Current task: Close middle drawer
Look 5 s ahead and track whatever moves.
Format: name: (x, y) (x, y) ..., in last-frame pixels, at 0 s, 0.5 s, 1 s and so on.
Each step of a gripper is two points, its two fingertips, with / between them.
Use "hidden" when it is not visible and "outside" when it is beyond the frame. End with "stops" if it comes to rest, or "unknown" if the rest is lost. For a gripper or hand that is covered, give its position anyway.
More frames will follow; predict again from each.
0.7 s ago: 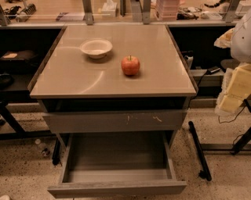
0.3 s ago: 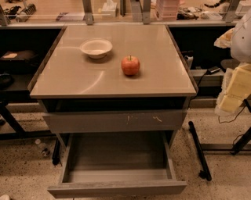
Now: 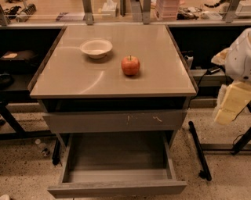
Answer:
robot gripper: (212, 61)/(214, 123) (208, 99)/(207, 151) (200, 139)/(199, 166) (194, 153)/(195, 162) (189, 160)/(189, 163) (180, 166)/(180, 169) (166, 177)/(166, 180) (160, 188)/(160, 191) (157, 196)/(158, 198) (155, 195)/(155, 198) (154, 194)/(154, 198)

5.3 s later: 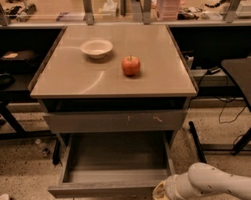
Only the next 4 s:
grey wooden drawer: (117, 162) (117, 162) (117, 155) (117, 145) (117, 141) (117, 137) (117, 135) (117, 133) (117, 129)
robot gripper: (153, 194)/(153, 197) (153, 191)/(155, 198) (152, 182)/(155, 198) (150, 170)/(153, 198) (140, 164)/(143, 182) (138, 166)/(140, 175) (138, 161)/(142, 181) (139, 153)/(145, 185) (140, 145)/(147, 181)

